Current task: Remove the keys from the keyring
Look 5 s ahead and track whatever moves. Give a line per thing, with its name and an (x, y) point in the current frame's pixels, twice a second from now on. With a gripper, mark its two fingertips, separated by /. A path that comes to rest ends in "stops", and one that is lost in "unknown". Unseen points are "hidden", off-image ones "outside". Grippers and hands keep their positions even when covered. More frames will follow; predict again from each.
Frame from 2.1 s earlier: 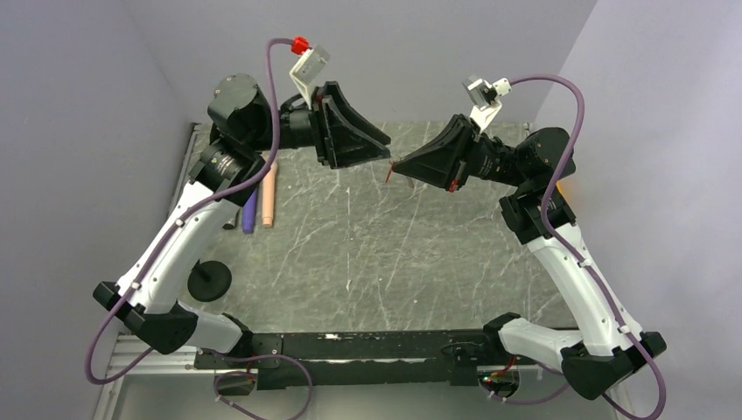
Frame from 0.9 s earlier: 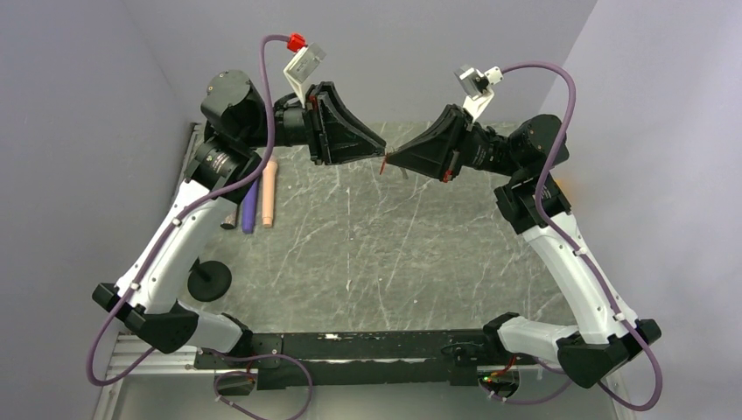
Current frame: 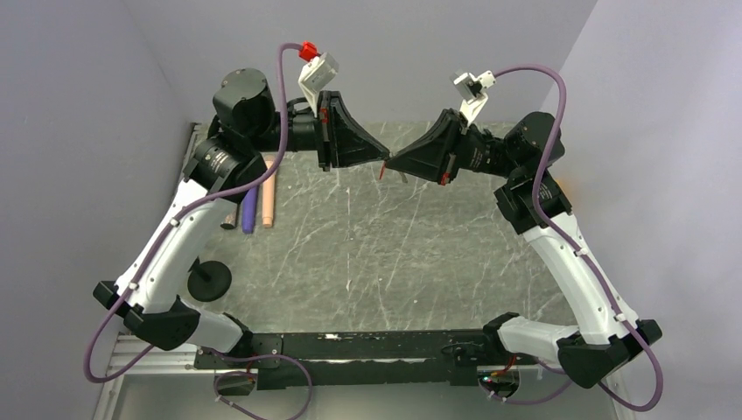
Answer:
red key tag: (383, 171) (386, 191) (385, 209) (383, 219) (379, 217) (374, 180) (370, 150) (365, 144) (361, 143) (360, 144) (360, 149)
metal keyring with silver key: (397, 169) (400, 190) (399, 207) (397, 217) (393, 215) (387, 184) (383, 154) (379, 145) stops
robot's left gripper: (389, 153)/(389, 153) (391, 177)/(391, 177) (392, 195)/(392, 195) (389, 206)/(389, 206) (385, 173)/(387, 205) (353, 117)/(361, 141) (362, 101)/(362, 117) (365, 111)/(364, 122) (366, 122)/(366, 129) (367, 124)/(367, 129) (371, 130)/(371, 130)
robot's right gripper: (385, 161)/(385, 161) (388, 183)/(388, 183) (388, 201)/(388, 201) (385, 213)/(385, 213) (380, 210)/(380, 209) (375, 180)/(375, 180) (372, 142)/(372, 142) (369, 134)/(369, 134) (368, 135)/(368, 135) stops

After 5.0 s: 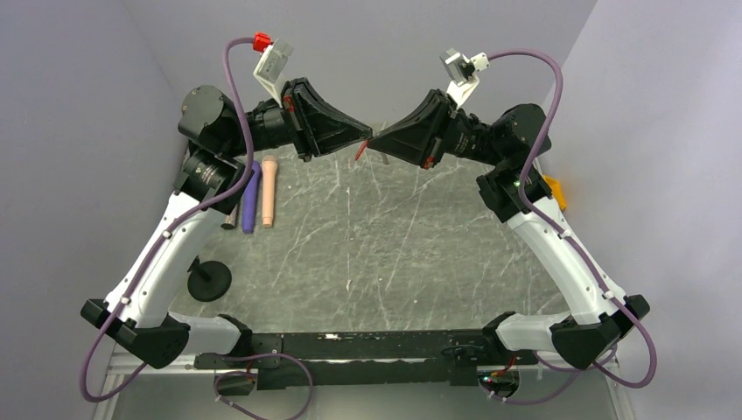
red key tag: (361, 150) (362, 159) (364, 173) (365, 184) (365, 193) (365, 202) hidden (361, 175) (357, 169) (356, 163) (355, 161)
metal keyring with silver key: (378, 149) (378, 159) (379, 172) (379, 183) (380, 192) (380, 199) (378, 199) (374, 186) (371, 171) (369, 163) (370, 162)
robot's left gripper: (371, 131)/(371, 131) (370, 142)/(370, 142) (371, 160)/(371, 160) (372, 170)/(372, 170) (372, 181)/(372, 181) (372, 189)/(372, 189) (368, 170)/(374, 197) (355, 149)/(360, 176) (357, 138)/(356, 154) (356, 137)/(354, 147) (357, 142)/(356, 147)
robot's right gripper: (367, 141)/(367, 141) (367, 149)/(367, 149) (368, 166)/(368, 166) (368, 177)/(368, 177) (367, 188)/(367, 188) (367, 195)/(367, 195) (366, 201)/(366, 201) (362, 179)/(362, 178) (359, 163)/(359, 163) (360, 155)/(360, 155) (359, 154)/(359, 154)

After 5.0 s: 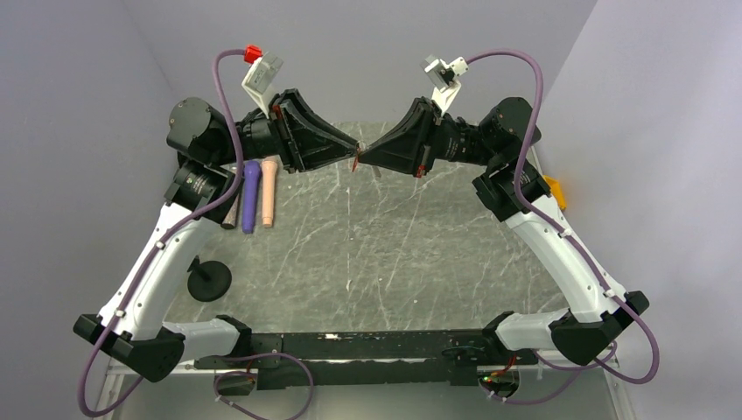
red key tag: (355, 161) (354, 158) (357, 160) (363, 166) (368, 174) (368, 184) (368, 198) (361, 193) (359, 171) stops
metal keyring with silver key: (370, 162) (370, 162) (373, 166) (377, 174) (378, 182) (379, 190) (380, 200) (375, 190) (372, 174) (371, 169) (371, 168)
robot's left gripper: (357, 143)/(357, 148) (361, 145)/(361, 147) (364, 147)/(364, 147) (369, 159)/(369, 159) (370, 169)/(370, 169) (371, 179)/(371, 179) (366, 169)/(374, 189) (359, 147)/(367, 166) (361, 144)/(361, 157) stops
robot's right gripper: (359, 155)/(359, 154) (359, 157)/(359, 156) (361, 158)/(361, 158) (364, 169)/(364, 169) (365, 178)/(365, 178) (367, 186)/(367, 186) (367, 197)/(367, 197) (364, 186)/(364, 185) (361, 167)/(361, 167) stops

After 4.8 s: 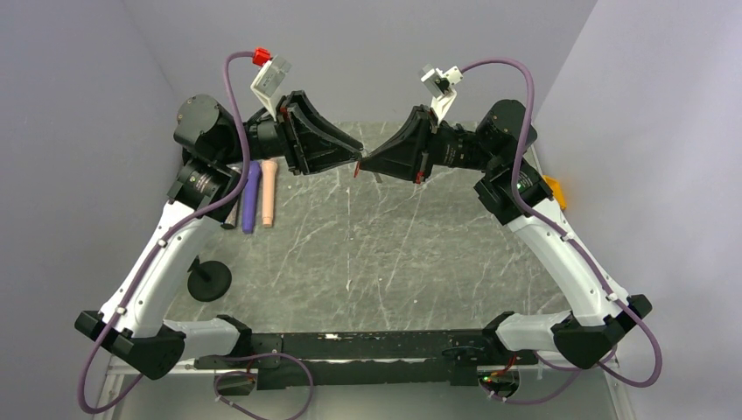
red key tag: (356, 169) (357, 169) (357, 169) (359, 169) (364, 182) (367, 196) (368, 210) (362, 220) (361, 205) (359, 193) (361, 186)
metal keyring with silver key: (371, 168) (371, 168) (371, 168) (373, 169) (378, 183) (381, 198) (383, 208) (381, 216) (377, 208) (374, 194) (374, 188)
robot's left gripper: (362, 145)/(361, 152) (362, 147)/(361, 151) (362, 149)/(362, 150) (365, 151)/(365, 151) (372, 165)/(372, 165) (374, 181)/(374, 181) (374, 193)/(374, 193) (372, 207)/(372, 207) (357, 170)/(366, 194) (335, 151)/(340, 170) (348, 155)/(347, 169)
robot's right gripper: (360, 162)/(360, 162) (360, 162)/(360, 162) (360, 162)/(360, 162) (361, 163)/(361, 163) (367, 178)/(367, 177) (369, 192)/(369, 192) (369, 204)/(369, 204) (368, 217)/(368, 216) (365, 206)/(365, 206) (362, 189)/(362, 189) (363, 181)/(363, 181)

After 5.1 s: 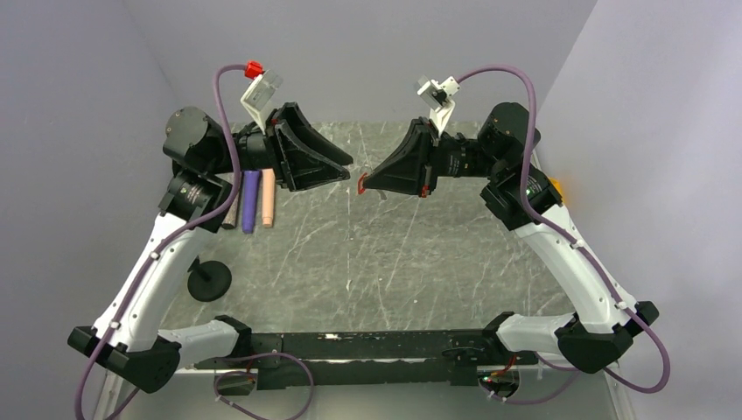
robot's left gripper: (351, 158)/(349, 171) (356, 159)/(352, 170) (365, 166)/(363, 174) (368, 171)/(368, 171) (367, 169)/(367, 169) (367, 170)/(367, 170) stops

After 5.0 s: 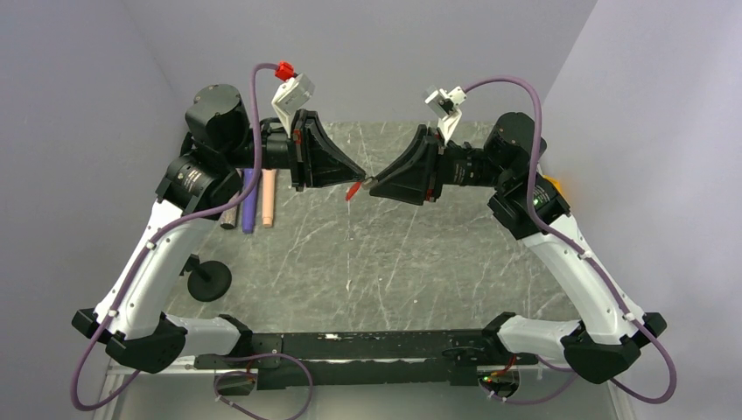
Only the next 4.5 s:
red key tag: (354, 190) (363, 189) (357, 195) (369, 208) (368, 218) (365, 210) (346, 222) (333, 224) (332, 208) (333, 203)
metal keyring with silver key: (372, 182) (372, 184) (375, 195) (381, 201) (395, 197) (421, 180) hidden hidden hidden hidden
robot's left gripper: (364, 174)/(364, 174) (365, 175)/(365, 175) (366, 179)/(366, 179) (367, 194)/(367, 194) (371, 206)/(371, 206) (364, 198)/(364, 198) (346, 215)/(346, 215) (331, 215)/(331, 215) (330, 198)/(330, 198) (331, 193)/(331, 193)
robot's right gripper: (370, 189)/(370, 182) (370, 187)/(370, 184) (369, 188)/(369, 188) (376, 195)/(376, 195) (390, 189)/(390, 189) (418, 180)/(419, 180) (417, 217)/(417, 217) (396, 212)/(396, 212) (379, 190)/(391, 196) (379, 184)/(400, 193)

